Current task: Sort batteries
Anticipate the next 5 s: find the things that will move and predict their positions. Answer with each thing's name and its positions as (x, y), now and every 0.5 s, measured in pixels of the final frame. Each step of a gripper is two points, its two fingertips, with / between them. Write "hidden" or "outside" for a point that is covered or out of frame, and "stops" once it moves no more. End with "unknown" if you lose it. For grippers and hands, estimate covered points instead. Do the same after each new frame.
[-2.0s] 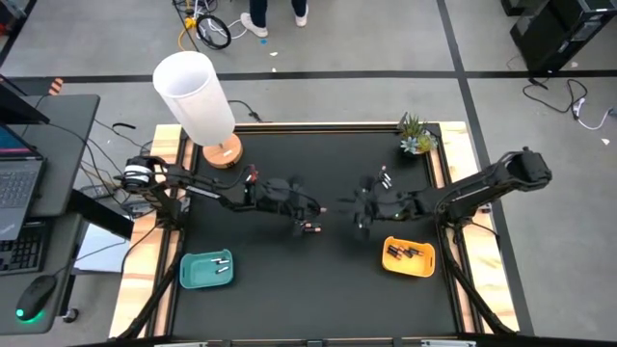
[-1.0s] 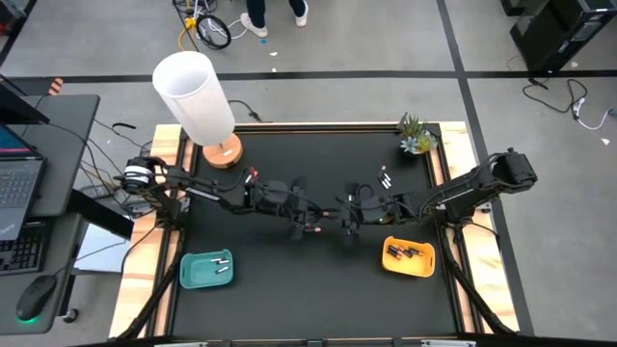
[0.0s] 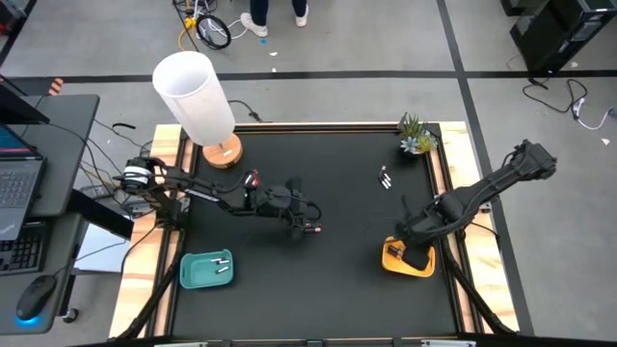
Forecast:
black and copper battery: hidden hidden hidden hidden (300, 232) (300, 232) (300, 232) (304, 230) (308, 227) (313, 223) (322, 219)
black and copper battery: (312, 229) (312, 229) (312, 229) (312, 229) (312, 229) (312, 229) (312, 229) (314, 232) (316, 236) (319, 240) (321, 244)
left gripper: (310, 206)/(308, 222) (310, 207)/(308, 222) (308, 211)/(306, 226) (305, 216)/(301, 231) (303, 221)/(297, 236) (307, 223)/(299, 238) (307, 227)/(300, 237) (309, 226)/(304, 234) (313, 223)/(309, 230) (316, 220)/(314, 226) (324, 216)/(322, 222)
right gripper: (396, 243)/(399, 247) (397, 250)/(401, 255) (385, 237)/(387, 244) (364, 209)/(363, 219) (348, 185)/(345, 196) (349, 173)/(347, 181) (347, 172)/(346, 179) (342, 182)/(341, 190) (337, 195)/(336, 204) (331, 207)/(332, 218) (330, 208)/(331, 220)

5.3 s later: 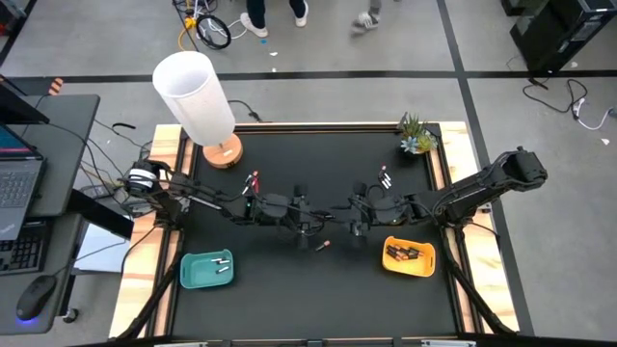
black and copper battery: (328, 216) (329, 214) hidden hidden hidden hidden (407, 265) stops
left gripper: (329, 213)/(328, 219) (329, 211)/(328, 217) (323, 207)/(320, 221) (321, 207)/(318, 222) (321, 208)/(318, 223) (321, 209)/(318, 224) (322, 210)/(319, 225) stops
right gripper: (330, 207)/(331, 220) (327, 209)/(328, 216) (355, 206)/(356, 211) (387, 235)/(390, 239) (400, 255)/(404, 258) (399, 257)/(408, 262) (388, 232)/(395, 240) (373, 193)/(376, 204) (377, 184)/(379, 194) (380, 180)/(382, 190) (382, 180)/(383, 188)

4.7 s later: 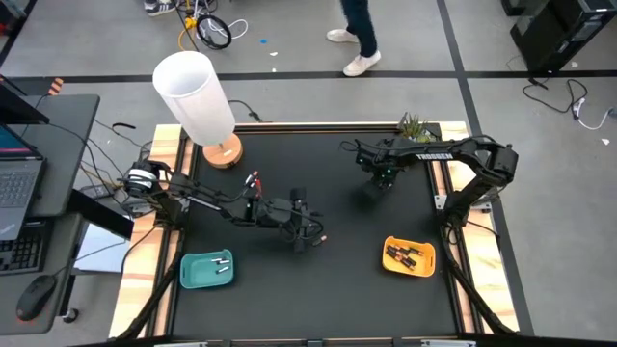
left gripper: (323, 214)/(320, 229) (323, 214)/(320, 229) (321, 212)/(319, 228) (320, 210)/(318, 226) (320, 208)/(318, 223) (321, 205)/(320, 217) (321, 203)/(320, 213) (305, 207)/(304, 215) (280, 213)/(278, 220) (255, 220)/(252, 225) (222, 252)/(219, 255)
right gripper: (382, 179)/(383, 190) (383, 181)/(384, 187) (374, 182)/(375, 187) (365, 182)/(366, 188) (353, 185)/(353, 191) (335, 193)/(334, 198) (321, 202)/(320, 207) (318, 204)/(318, 211) (320, 200)/(320, 210) (322, 196)/(323, 209) (324, 192)/(325, 206)

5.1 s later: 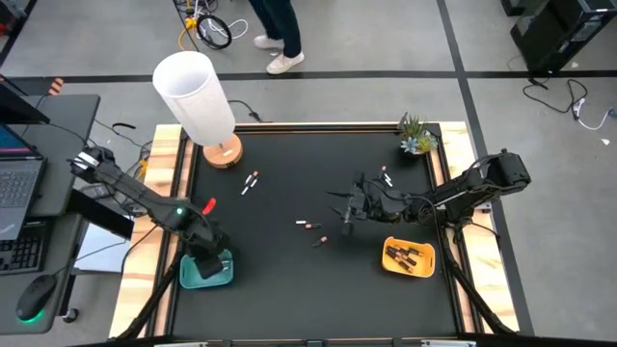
small silver and black battery: (255, 182) (255, 182) (255, 182) (255, 182) hidden hidden (255, 182) (255, 183) (260, 184) (271, 185) (283, 187)
left gripper: (216, 258)/(212, 261) (218, 268)/(213, 271) (218, 266)/(210, 272) (237, 240)/(229, 248) (250, 207)/(245, 218) (248, 190)/(246, 201) (245, 186)/(244, 197) (245, 186)/(245, 195) (245, 187)/(245, 193) (257, 196)/(256, 201) (270, 206)/(268, 212)
right gripper: (325, 192)/(326, 205) (324, 192)/(324, 204) (324, 192)/(325, 204) (325, 194)/(325, 206) (324, 195)/(325, 207) (324, 195)/(325, 207) (324, 196)/(324, 207) (324, 195)/(325, 207) (325, 195)/(326, 207) (317, 201)/(319, 215) (300, 208)/(302, 222)

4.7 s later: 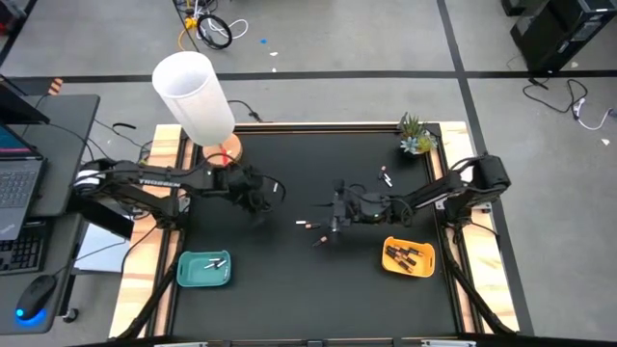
small silver and black battery: (276, 186) (287, 188) (298, 189) hidden hidden hidden hidden hidden hidden (367, 200) (377, 201)
left gripper: (265, 201)/(263, 207) (273, 209)/(271, 215) (278, 211)/(276, 216) (285, 212)/(283, 218) (290, 214)/(288, 220) (287, 210)/(284, 219) (275, 203)/(272, 217) (277, 210)/(273, 224) (281, 209)/(278, 224) stops
right gripper: (312, 205)/(314, 221) (292, 209)/(294, 223) (291, 210)/(293, 223) (289, 211)/(291, 222) (288, 212)/(290, 221) (289, 214)/(289, 219) (291, 211)/(292, 216) (318, 209)/(319, 214) (361, 217)/(363, 222) (382, 226)/(386, 230) (388, 236)/(392, 240)

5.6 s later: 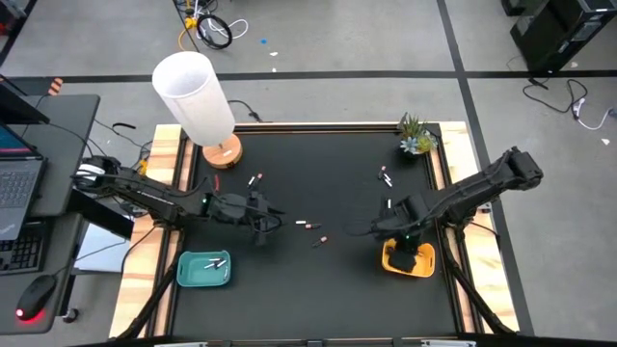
small silver and black battery: (389, 202) hidden (411, 205) (415, 206) (422, 206) hidden hidden hidden hidden hidden hidden
left gripper: (286, 212)/(282, 225) (286, 211)/(283, 224) (287, 211)/(284, 224) (288, 212)/(286, 222) (287, 214)/(286, 220) (270, 223)/(267, 228) (237, 245)/(233, 249) (214, 264)/(210, 267) (208, 270)/(203, 273) stops
right gripper: (395, 248)/(399, 252) (341, 225)/(343, 230) (300, 212)/(301, 217) (288, 212)/(289, 217) (287, 211)/(289, 221) (289, 212)/(292, 224) (296, 213)/(300, 226) stops

